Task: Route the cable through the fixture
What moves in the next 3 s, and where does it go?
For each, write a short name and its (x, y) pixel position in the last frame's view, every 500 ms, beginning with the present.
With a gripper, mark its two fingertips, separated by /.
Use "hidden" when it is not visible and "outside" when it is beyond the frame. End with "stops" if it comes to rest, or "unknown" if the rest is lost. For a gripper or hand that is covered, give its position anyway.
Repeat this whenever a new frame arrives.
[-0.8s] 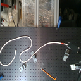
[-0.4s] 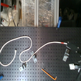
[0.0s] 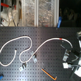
white cable with red band: (30, 48) (29, 47) (29, 47) (29, 47) stops
robot's right gripper: (73, 55)/(74, 54) (68, 53)/(68, 53) (66, 53)/(66, 52) (63, 55)/(63, 54) (63, 53)/(63, 53) (63, 53)/(63, 52) (61, 53)/(62, 53)

